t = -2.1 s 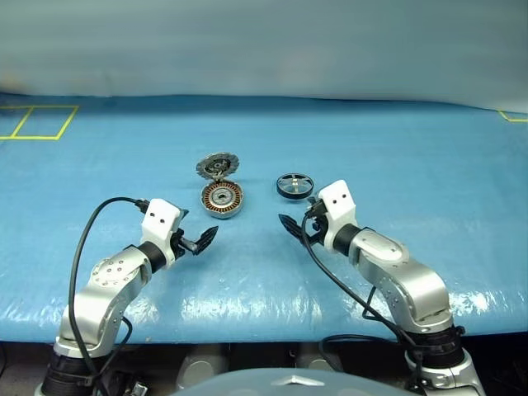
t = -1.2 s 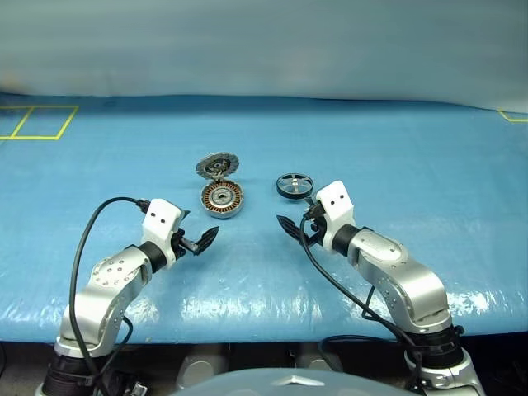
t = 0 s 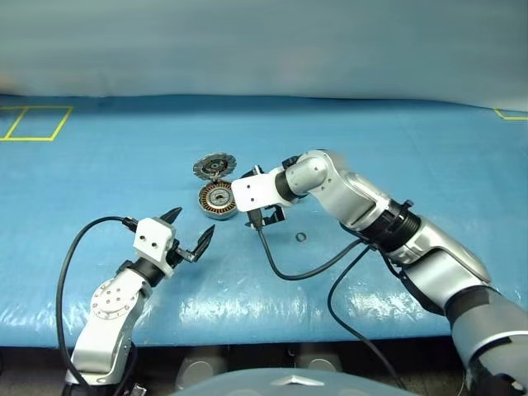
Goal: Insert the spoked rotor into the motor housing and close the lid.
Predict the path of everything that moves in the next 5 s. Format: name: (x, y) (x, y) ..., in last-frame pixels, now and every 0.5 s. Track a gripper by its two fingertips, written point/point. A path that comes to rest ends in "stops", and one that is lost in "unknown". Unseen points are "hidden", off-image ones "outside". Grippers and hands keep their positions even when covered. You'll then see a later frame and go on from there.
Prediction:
motor housing with copper coils: (219, 200) (214, 201) (214, 201) (214, 201) (212, 200) (231, 211) (246, 233) (239, 239) (233, 243) stops
round motor lid: (214, 166) (209, 167) (209, 167) (209, 167) (212, 174) (236, 179) (256, 201) (248, 207) (233, 205) stops
left gripper: (182, 208)/(214, 225) (181, 218)/(214, 233) (179, 221)/(212, 235) (177, 224)/(210, 237) (175, 224)/(210, 237) (172, 222)/(207, 234) (169, 218)/(204, 232) (169, 220)/(203, 235) (174, 220)/(207, 236) (186, 224)/(217, 246) (194, 228)/(223, 252)
right gripper: (245, 224)/(240, 181) (224, 220)/(216, 181) (215, 219)/(205, 185) (218, 219)/(208, 185) (215, 212)/(210, 195) (236, 220)/(231, 206) (250, 242)/(247, 227) (244, 249)/(243, 231) (242, 253)/(245, 224) (268, 233)/(288, 211) (279, 233)/(295, 220)

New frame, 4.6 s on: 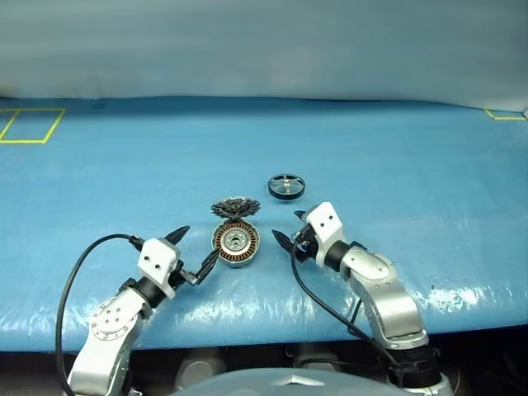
small metal ring: (295, 237) (295, 237) (295, 237) (270, 227) (241, 229) (234, 237) stops
left gripper: (190, 226)/(220, 248) (195, 229)/(224, 253) (200, 232)/(228, 257) (199, 233)/(226, 259) (198, 239)/(227, 263) (198, 243)/(227, 266) stops
right gripper: (271, 230)/(294, 212) (281, 233)/(296, 222) (290, 237)/(298, 233) (265, 228)/(273, 221) (236, 232)/(244, 224) (230, 240)/(237, 232) (228, 242)/(236, 233) (227, 242)/(239, 229) (227, 242)/(242, 225) (229, 236)/(246, 219) (230, 237)/(241, 227)

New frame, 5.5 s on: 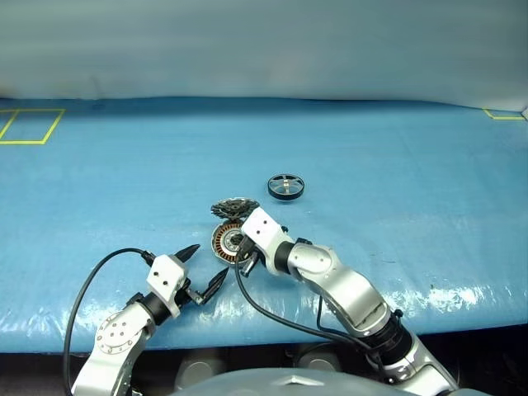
spoked rotor: (286, 186) (287, 186) (288, 186) (288, 186) (287, 187) (286, 188) (287, 190) (282, 197) (266, 216) (250, 235) (238, 240)
right gripper: (232, 239)/(236, 235) (236, 240)/(240, 235) (250, 224)/(256, 218) (280, 185)/(290, 176) (282, 183)/(292, 172) (279, 191)/(288, 182) (281, 194)/(288, 187) (277, 202)/(283, 194) (266, 223)/(271, 212) (254, 244)/(259, 230) (242, 250)/(248, 236)

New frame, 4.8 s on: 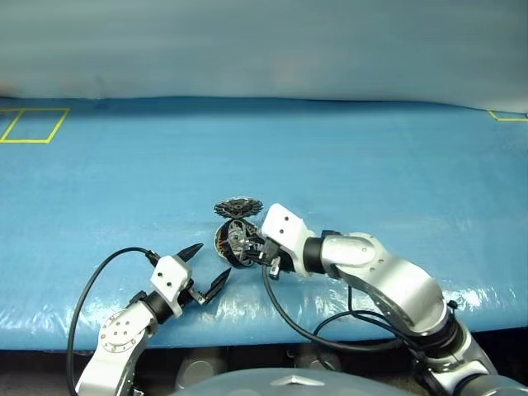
spoked rotor: (239, 243) (235, 237) (236, 235) (236, 235) (235, 236) (234, 238) (234, 238) (234, 238) (231, 236) (225, 237) (222, 233)
right gripper: (244, 252)/(249, 238) (239, 247)/(245, 233) (240, 246)/(246, 232) (239, 245)/(245, 232) (239, 246)/(244, 233) (238, 247)/(243, 234) (239, 247)/(244, 234) (237, 248)/(242, 234) (237, 251)/(244, 230) (234, 253)/(243, 229) (232, 253)/(241, 226)

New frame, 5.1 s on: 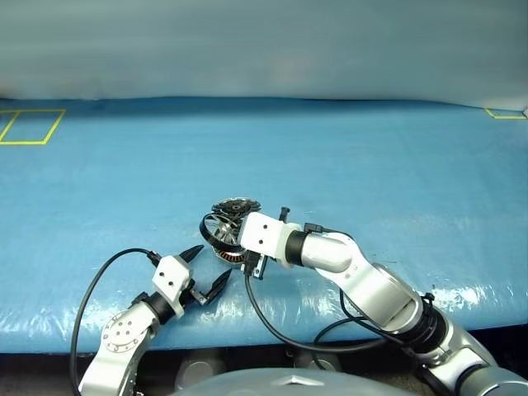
round motor lid: (236, 208) (237, 207) (239, 205) (240, 206) (238, 208) (237, 208) (235, 209) (237, 208) (235, 209) (233, 209) (235, 219)
spoked rotor: (221, 233) (229, 233) (236, 234) (237, 238) (237, 242) (236, 242) (234, 242) (236, 242) (235, 242) (233, 242) hidden
left gripper: (204, 245)/(232, 268) (204, 245)/(232, 268) (204, 244)/(233, 267) (204, 244)/(233, 267) (204, 244)/(233, 267) (199, 244)/(228, 266) (187, 243)/(217, 263) (160, 198)/(187, 209) (178, 160)/(189, 163) (242, 170)/(245, 173) (248, 194)/(250, 198)
right gripper: (232, 253)/(240, 225) (239, 256)/(246, 226) (245, 260)/(252, 228) (248, 259)/(254, 225) (251, 249)/(252, 219) (246, 238)/(244, 224) (230, 238)/(234, 233) (242, 241)/(246, 237) (269, 246)/(272, 244) (267, 244)/(271, 242) (268, 235)/(274, 231)

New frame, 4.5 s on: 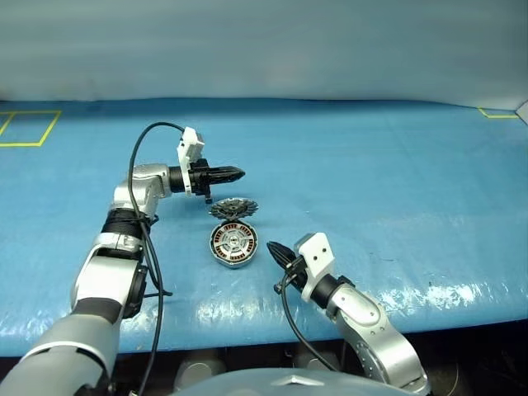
round motor lid: (233, 209) (235, 219) (237, 230) (238, 238) (237, 238) (237, 238) (236, 239) stops
left gripper: (242, 170)/(245, 173) (248, 194)/(250, 198) (254, 219)/(256, 223) (258, 242)/(260, 245) (235, 243)/(237, 246) (212, 245)/(215, 247) (207, 243)/(210, 245) (208, 239)/(212, 242) (209, 237)/(212, 240) (205, 232)/(208, 235) (199, 225)/(203, 227)
right gripper: (267, 244)/(271, 242) (268, 235)/(274, 231) (269, 226)/(278, 221) (264, 214)/(280, 202) (245, 228)/(262, 211) (227, 242)/(245, 220) (222, 246)/(240, 222) (221, 247)/(238, 221) (218, 247)/(235, 222) stops

